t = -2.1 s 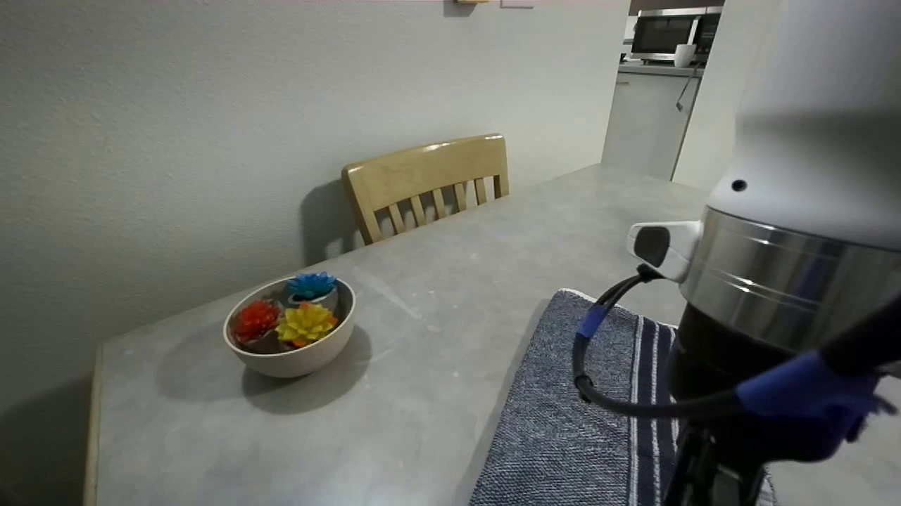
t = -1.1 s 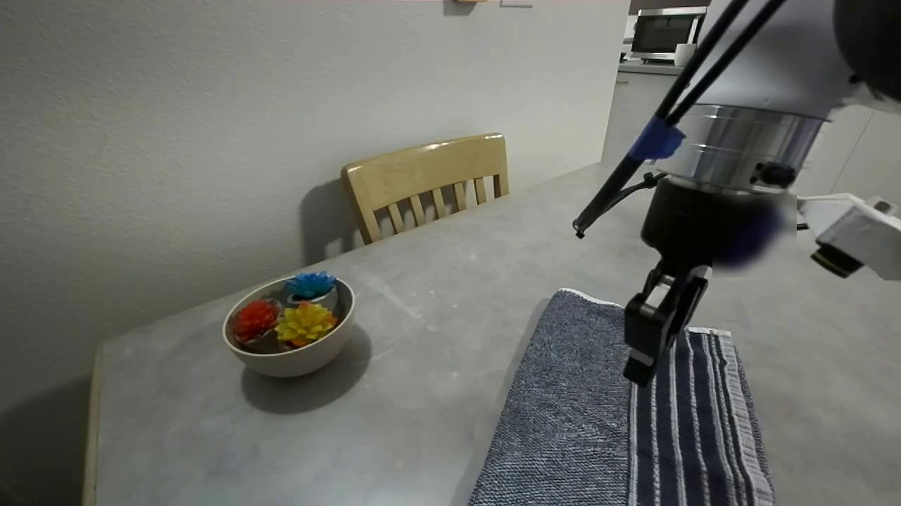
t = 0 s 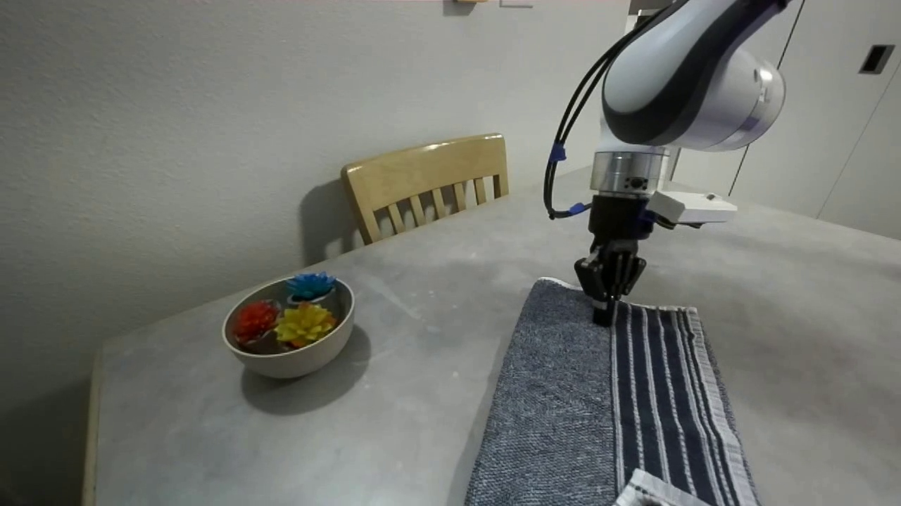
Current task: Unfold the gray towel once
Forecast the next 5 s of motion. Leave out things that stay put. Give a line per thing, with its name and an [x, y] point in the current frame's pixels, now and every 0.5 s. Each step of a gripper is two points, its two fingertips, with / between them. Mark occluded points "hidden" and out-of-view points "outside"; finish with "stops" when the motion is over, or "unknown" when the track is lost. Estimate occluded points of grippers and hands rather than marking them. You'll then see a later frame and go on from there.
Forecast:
gray striped towel: [608, 416] [603, 408] [598, 399] [598, 399] [598, 399] [598, 399] [598, 399] [598, 399] [584, 400] stops
black robot gripper: [600, 325]/[605, 322] [612, 273]/[617, 272] [625, 221]/[629, 222] [645, 249]/[651, 250] [681, 294]/[690, 295] [722, 338]/[730, 338] [744, 390]/[749, 387] [723, 410]/[727, 405] [700, 416]/[705, 407] [703, 399]/[711, 381] [704, 402]/[717, 366]

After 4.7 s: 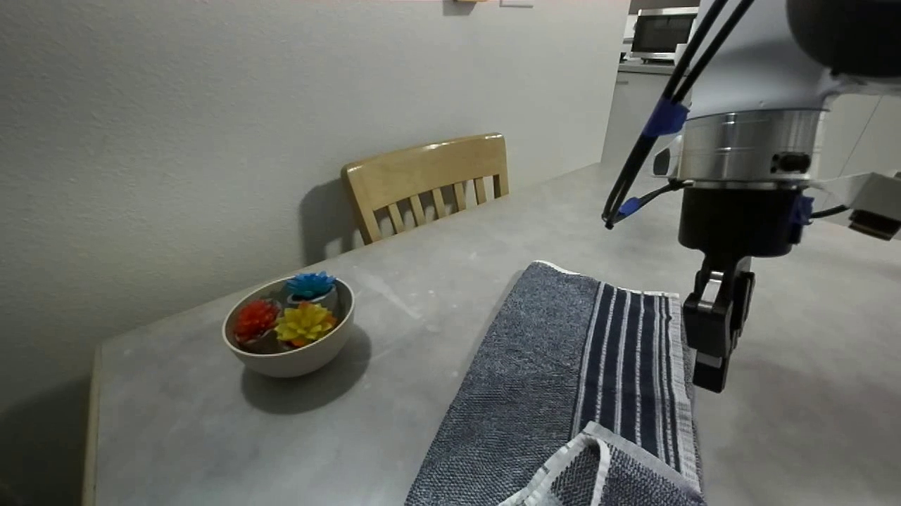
gray striped towel: [579, 401] [579, 401] [579, 401] [579, 401] [579, 401] [579, 401] [579, 401] [578, 401] [562, 399] [542, 386] [527, 349]
black robot gripper: [707, 389]/[717, 368] [701, 376]/[716, 346] [694, 268]/[720, 273] [712, 248]/[745, 260] [739, 309]/[776, 307] [752, 367]/[776, 349] [766, 424]/[765, 388] [740, 480]/[723, 427] [672, 505]/[672, 448] [622, 498]/[647, 430] [599, 432]/[635, 380]

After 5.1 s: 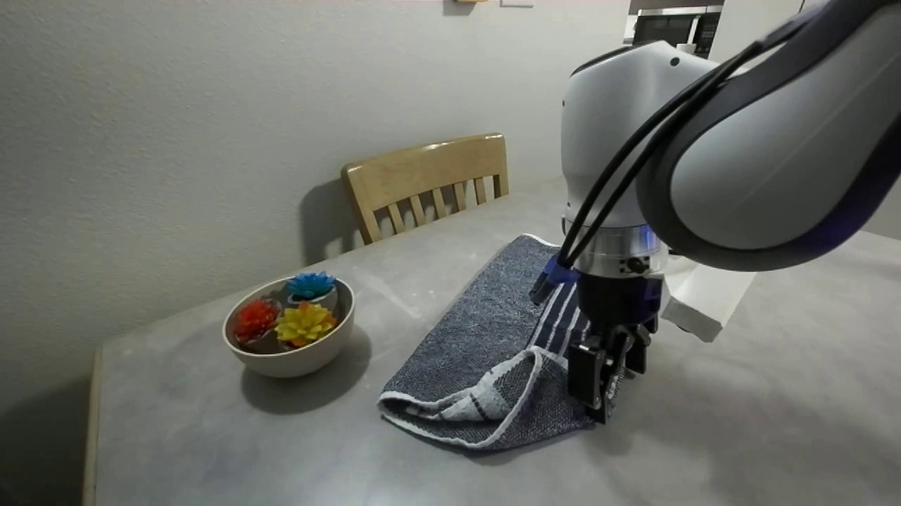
black robot gripper: [597, 422]/[633, 372] [613, 409]/[651, 363] [612, 406]/[649, 363] [606, 406]/[649, 359] [615, 439]/[659, 372] [618, 365]/[655, 304] [580, 330]/[616, 278] [589, 370]/[614, 310] [605, 393]/[617, 324] [600, 390]/[607, 327] [584, 405]/[589, 345]

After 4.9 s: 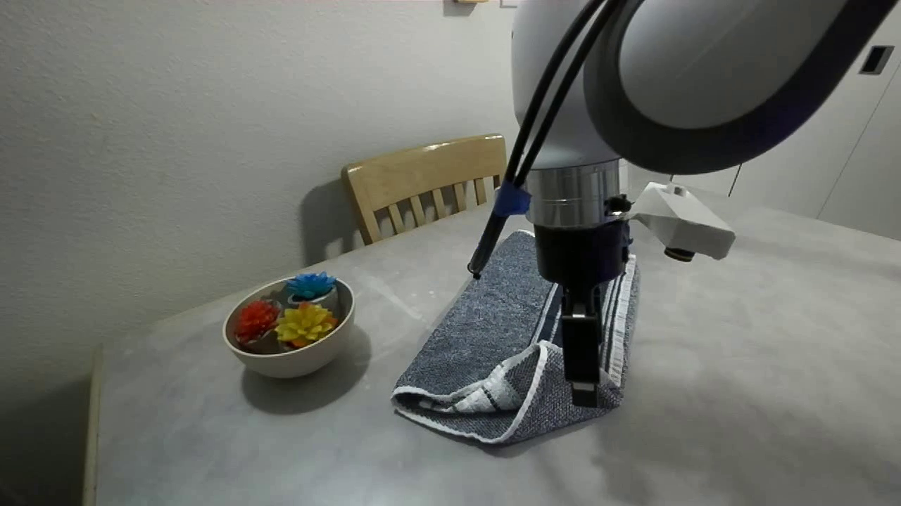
gray striped towel: [524, 337] [524, 337] [524, 337] [518, 335] [505, 336] [503, 339] hidden hidden [517, 358] stops
black robot gripper: [584, 405]/[590, 344] [580, 408]/[582, 350] [576, 412]/[573, 355] [558, 406]/[560, 376] [527, 406]/[533, 394] [499, 419]/[504, 410] [473, 464]/[479, 455] [486, 472]/[493, 460] [493, 485]/[525, 429] [495, 427]/[539, 365] [499, 371]/[552, 307]

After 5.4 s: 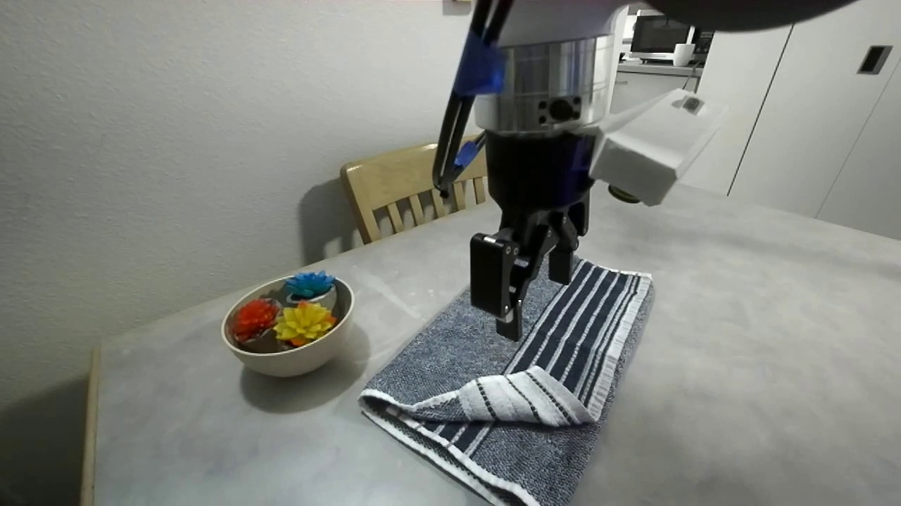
gray striped towel: [515, 363] [515, 363] [515, 363] [515, 363] [515, 363] [515, 363] [515, 363] [517, 362] [528, 362] [535, 361] [536, 359]
black robot gripper: [508, 339]/[559, 282] [525, 365]/[571, 312] [525, 405]/[570, 354] [525, 439]/[575, 392] [509, 433]/[572, 396] [510, 427]/[573, 395] [519, 423]/[565, 399] [537, 420]/[554, 405] [562, 414]/[572, 402] [581, 408]/[586, 398] [587, 405]/[591, 396]

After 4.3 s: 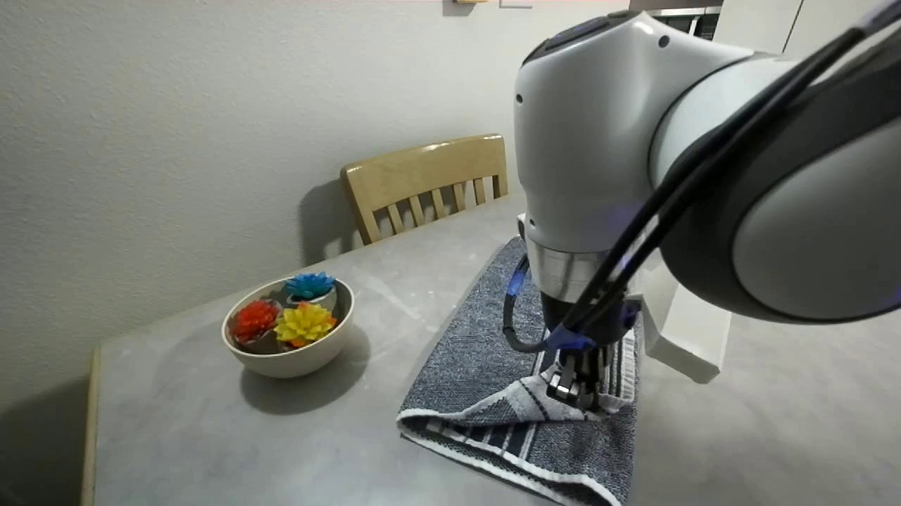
black robot gripper: [579, 409]/[584, 399] [585, 406]/[589, 397] [590, 404]/[595, 394] [602, 399]/[606, 390] [643, 437]/[631, 398] [669, 462]/[640, 386] [648, 439]/[628, 363] [622, 413]/[612, 343] [605, 373]/[602, 326] [593, 317]/[595, 306] [593, 337]/[594, 328]

